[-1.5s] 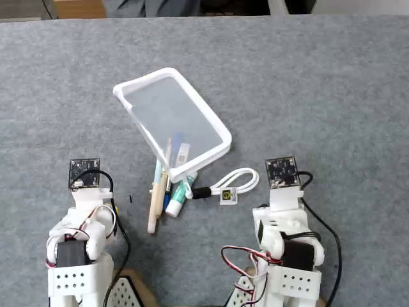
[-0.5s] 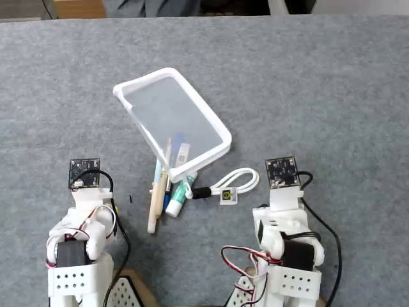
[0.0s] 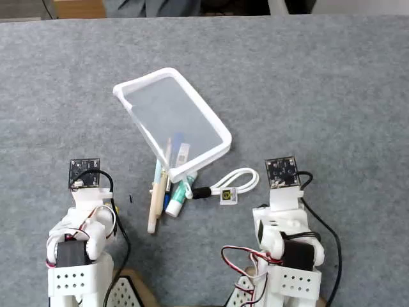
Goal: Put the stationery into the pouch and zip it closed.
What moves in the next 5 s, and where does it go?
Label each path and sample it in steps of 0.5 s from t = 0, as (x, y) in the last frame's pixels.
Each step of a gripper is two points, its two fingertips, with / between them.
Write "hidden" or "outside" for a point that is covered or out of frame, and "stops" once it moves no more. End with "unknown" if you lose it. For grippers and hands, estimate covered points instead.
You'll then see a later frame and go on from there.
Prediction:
white mesh zipper pouch: (173, 122) (173, 122) (173, 122) (173, 122) (173, 122) (173, 122) (173, 122) (173, 122) (173, 122) (168, 122) (164, 123)
left gripper: (111, 209)/(115, 210) (111, 209)/(115, 210) (111, 209)/(115, 210) (106, 205)/(111, 206) (100, 201)/(105, 201) (94, 196)/(99, 196) (96, 199)/(101, 199) (101, 200)/(107, 200) stops
right gripper: (263, 206)/(269, 205) (260, 199)/(269, 199) (256, 193)/(268, 192) (244, 188)/(259, 184) (228, 183)/(246, 175) (222, 181)/(241, 171) (218, 186)/(236, 175) (212, 193)/(230, 179) (210, 198)/(223, 185) (210, 191)/(215, 185) (210, 189)/(214, 185)

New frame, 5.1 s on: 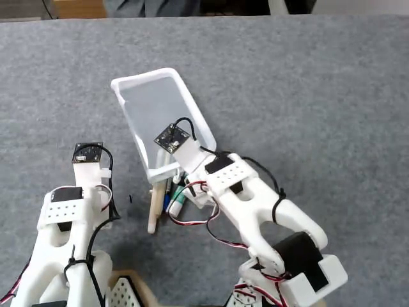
white mesh zipper pouch: (164, 123) (164, 114) (164, 105) (162, 101) (159, 100) (156, 99) (155, 98) (154, 98) (153, 98) (153, 98) (160, 99)
left gripper: (104, 200)/(109, 201) (100, 179)/(111, 188) (97, 157)/(113, 175) (103, 138)/(122, 160) (115, 121)/(137, 143) (126, 107)/(150, 129) (134, 106)/(156, 125) (135, 107)/(154, 124) (134, 108)/(151, 124) (133, 110)/(148, 123) (132, 114)/(142, 122)
right gripper: (210, 189)/(213, 185) (207, 164)/(211, 160) (204, 138)/(209, 134) (201, 127)/(205, 123) (196, 125)/(201, 121) (193, 122)/(197, 118) (192, 118)/(197, 114) stops

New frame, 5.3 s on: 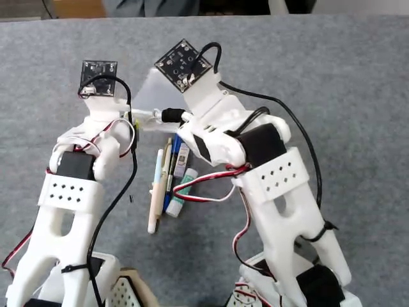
white mesh zipper pouch: (168, 100) (169, 100) (170, 103) (170, 103) (170, 103) (170, 104) (170, 109) (171, 126) (166, 140) (164, 140) (163, 134)
left gripper: (132, 118)/(137, 122) (131, 118)/(135, 122) (132, 122)/(136, 127) (132, 122)/(136, 127) (132, 122)/(136, 127) (132, 122)/(136, 127) (131, 119)/(136, 124) (125, 122)/(130, 128) (119, 135)/(124, 140) stops
right gripper: (191, 117)/(196, 113) (190, 118)/(195, 114) (220, 114)/(225, 111) (232, 113)/(236, 110) (232, 114)/(236, 111) (237, 114)/(242, 111) (215, 126)/(232, 113) (209, 148)/(232, 125) (198, 175)/(223, 143) (184, 170)/(209, 134) (177, 155)/(200, 121)

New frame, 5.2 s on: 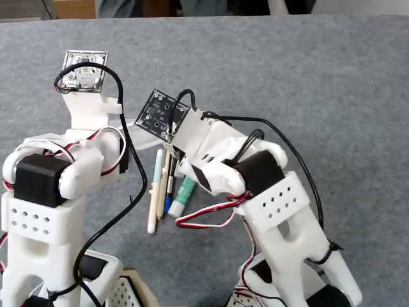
white mesh zipper pouch: (163, 131) (161, 134) (161, 134) (160, 134) (159, 131) (158, 121) (158, 118) (158, 120) (157, 121) (153, 121) (152, 124)
left gripper: (120, 134)/(125, 139) (117, 136)/(122, 141) (117, 136)/(122, 141) (118, 130)/(128, 137) (118, 123)/(132, 133) (118, 114)/(132, 126) (121, 122)/(128, 128) (120, 124)/(125, 129) (119, 124)/(124, 129) (113, 121)/(119, 126) (114, 120)/(119, 125)
right gripper: (176, 148)/(198, 117) (178, 140)/(183, 133) (178, 140)/(182, 134) (178, 140)/(182, 134) (178, 140)/(182, 134) (178, 140)/(182, 134) (178, 140)/(182, 134) (177, 142)/(189, 124) (177, 144)/(198, 112) (172, 139)/(201, 102) (174, 148)/(196, 117)

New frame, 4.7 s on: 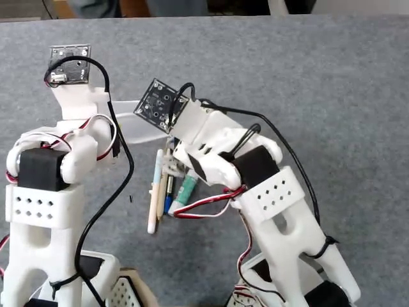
left gripper: (112, 120)/(118, 125) (114, 120)/(120, 125) (112, 122)/(117, 127) (111, 124)/(116, 129) (111, 124)/(116, 129) (112, 123)/(119, 129) (113, 121)/(124, 129) (115, 120)/(127, 129) (115, 123)/(125, 130) (116, 125)/(123, 132) (116, 129)/(121, 135)
right gripper: (171, 139)/(198, 104) (177, 154)/(195, 125) (171, 148)/(181, 132) (167, 143)/(171, 137) (169, 141)/(173, 135) (170, 140)/(175, 133) (172, 138)/(177, 132) (174, 137)/(178, 131) stops

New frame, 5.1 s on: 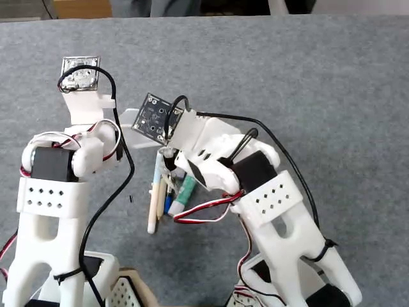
white mesh zipper pouch: (155, 129) (157, 129) (157, 130) (150, 141) (141, 127) (104, 143) (101, 143) (98, 144) stops
left gripper: (115, 130)/(120, 136) (117, 132)/(122, 138) (117, 132)/(122, 138) (104, 139)/(109, 145) (89, 131)/(94, 136) (61, 153)/(67, 158) (60, 153)/(66, 158) stops
right gripper: (174, 139)/(180, 129) (173, 143)/(193, 110) (173, 144)/(206, 89) (181, 125)/(226, 69) (251, 107)/(325, 83) (267, 131)/(334, 119) (235, 133)/(287, 121) (202, 136)/(241, 124) (170, 138)/(194, 126) (168, 144)/(189, 133) (171, 145)/(189, 134)

